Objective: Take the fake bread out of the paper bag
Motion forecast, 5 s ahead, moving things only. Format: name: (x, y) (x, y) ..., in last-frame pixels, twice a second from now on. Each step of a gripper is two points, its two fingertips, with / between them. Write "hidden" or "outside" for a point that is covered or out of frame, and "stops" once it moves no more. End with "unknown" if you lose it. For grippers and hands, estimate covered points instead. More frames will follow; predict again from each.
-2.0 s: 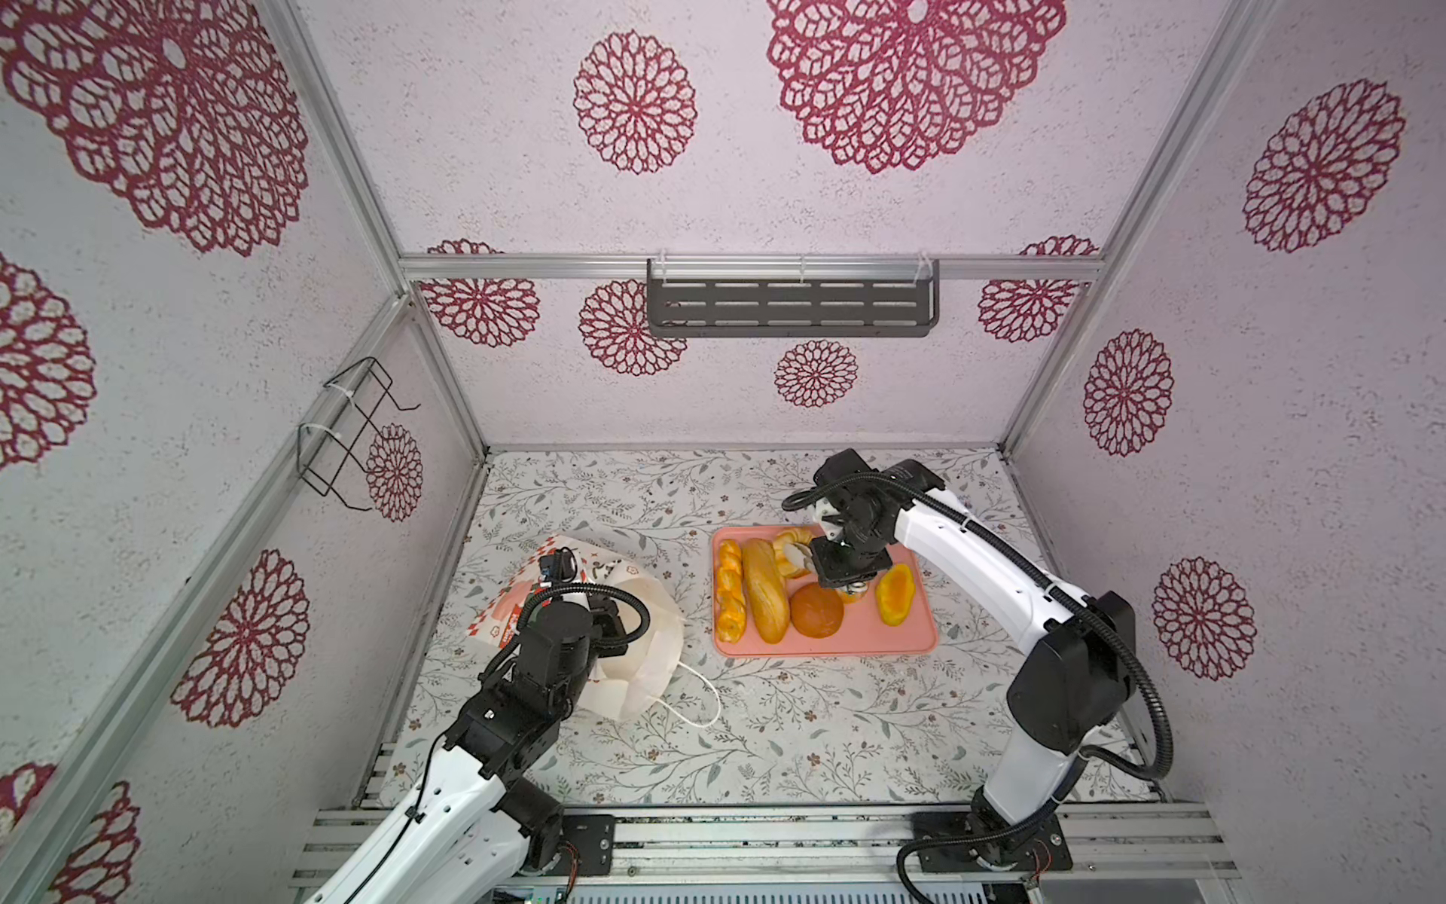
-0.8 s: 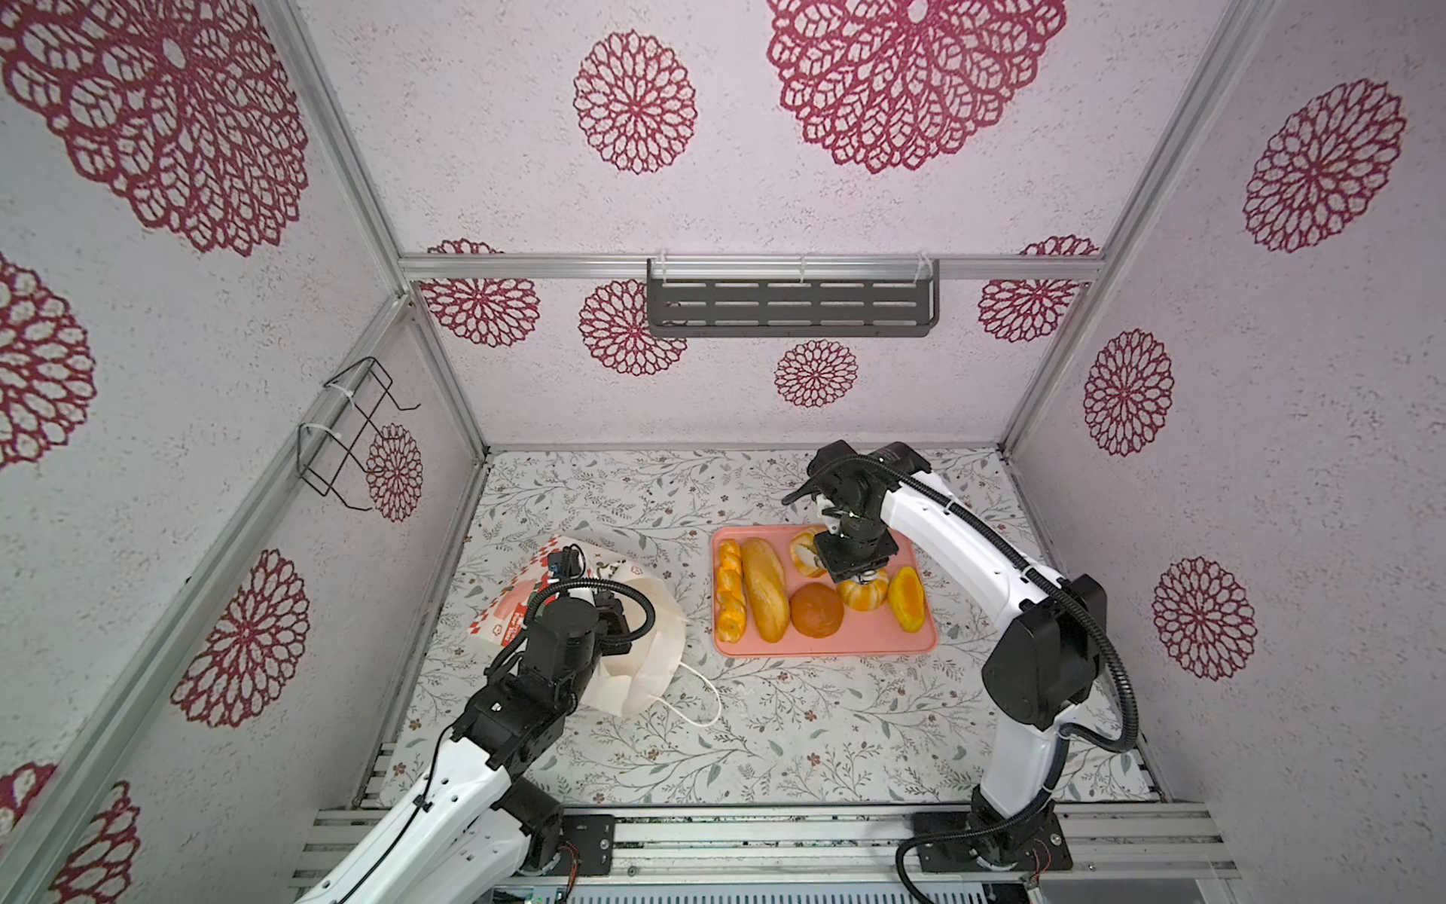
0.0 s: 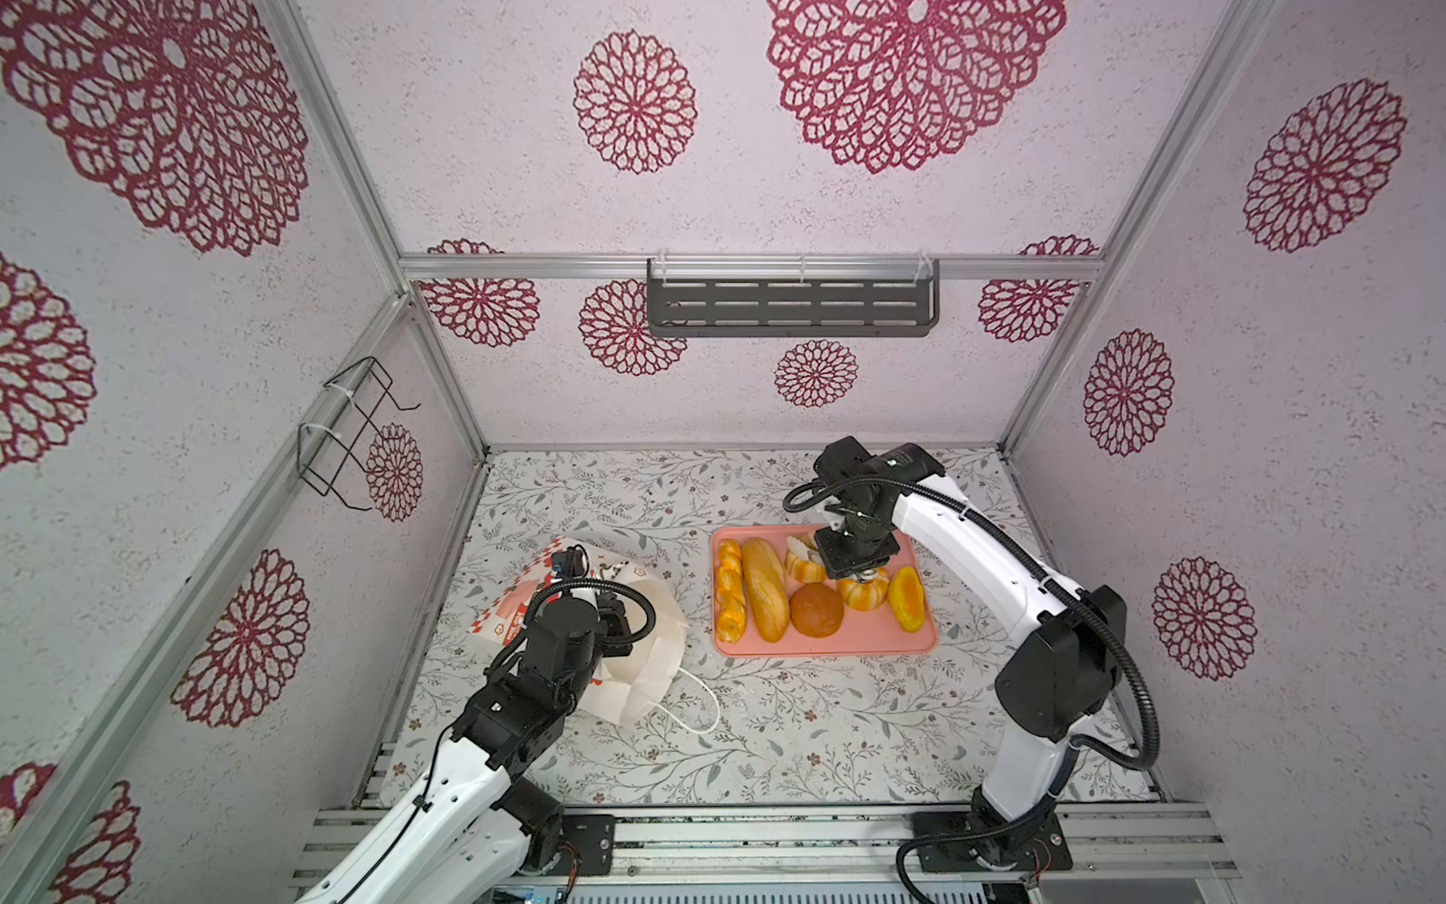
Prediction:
white paper bag with rose print: (594, 635) (607, 633) (622, 631) (629, 631) (633, 631) (633, 630) (633, 629) (633, 632) (633, 631) (626, 626) (626, 637)
robot's left gripper: (611, 594)/(613, 593) (621, 597)/(623, 597) (634, 601)/(636, 602) (637, 598)/(640, 598) (643, 599)/(646, 599) (641, 593)/(643, 593) (641, 593)/(643, 594) (645, 599)/(647, 599) (644, 600)/(646, 600) (631, 604)/(633, 604) (643, 613)/(644, 613)
robot's right gripper: (831, 574)/(853, 568) (834, 632)/(848, 630) (741, 729)/(752, 725) (688, 707)/(702, 701) (669, 717)/(684, 707) (650, 708)/(671, 697) (650, 686)/(673, 680) (631, 680)/(653, 676) (650, 685)/(664, 681) (678, 692)/(691, 687) (675, 675)/(689, 670)

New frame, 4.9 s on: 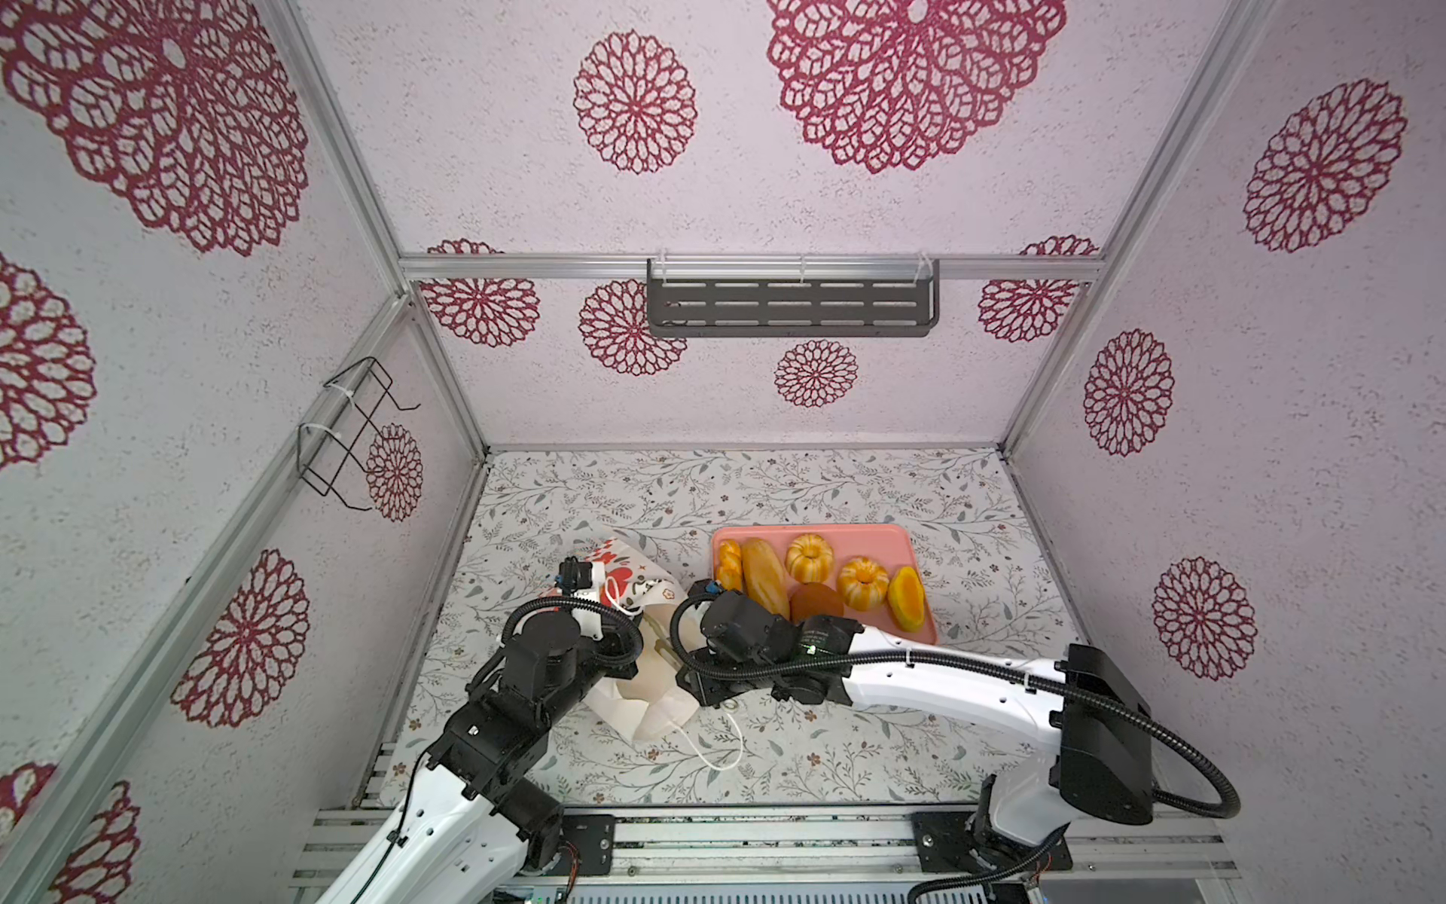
white paper bag with rose print: (628, 637) (610, 637) (596, 635) (601, 640) (621, 635) (626, 640) (628, 642) (633, 642) (651, 610) (637, 576) (651, 552)
small yellow bread roll: hidden (639, 635) (691, 644) (836, 601) (881, 621) (861, 610) stops
robot's left gripper: (641, 612)/(643, 612) (631, 606)/(633, 606) (617, 599)/(619, 598) (613, 598)/(616, 597) (613, 593)/(615, 592) (608, 596)/(610, 595) (611, 597)/(613, 596) (611, 595)/(613, 594) (602, 577)/(603, 576) (578, 552)/(579, 551) (599, 523)/(600, 521)
robot's right gripper: (679, 678)/(693, 674) (700, 689)/(714, 685) (767, 713)/(779, 709) (870, 675)/(885, 679) (900, 679)/(915, 686) (880, 669)/(894, 675) (880, 668)/(903, 677) (884, 658)/(910, 667) (934, 570)/(959, 576) (953, 572)/(982, 571) (942, 568)/(990, 566)

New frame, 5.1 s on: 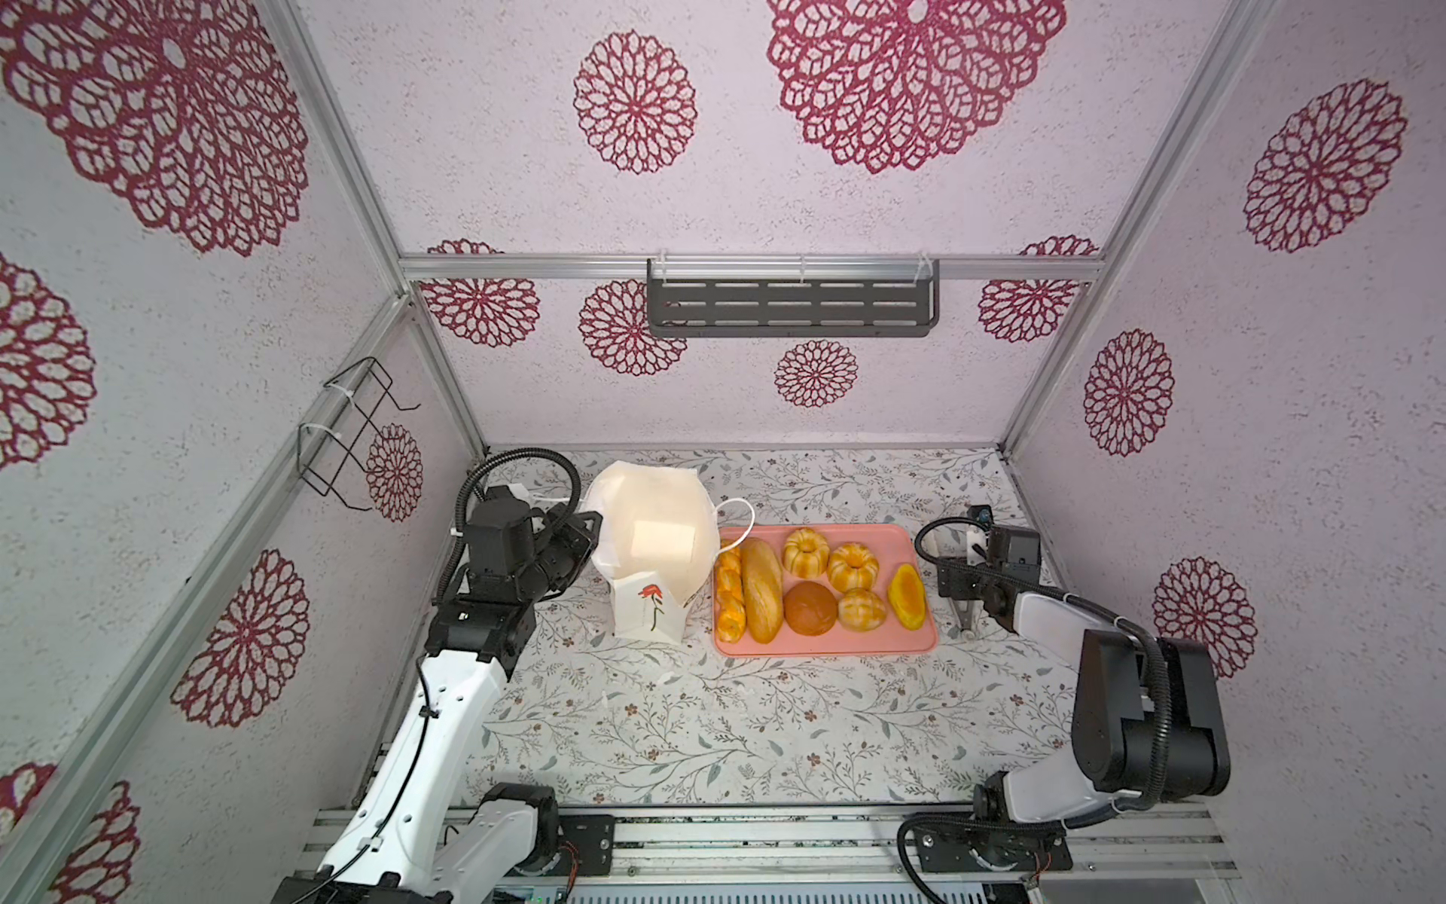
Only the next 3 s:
robot's left gripper: (597, 518)/(598, 516) (592, 530)/(604, 510) (560, 544)/(596, 507) (431, 610)/(480, 561) (468, 625)/(527, 594) (468, 596)/(521, 566) (486, 566)/(541, 546)
robot's right gripper: (942, 567)/(991, 566) (955, 556)/(1008, 559) (951, 559)/(1011, 567) (960, 581)/(1021, 594) (950, 589)/(1008, 603) (945, 581)/(1001, 593) (938, 573)/(995, 582)

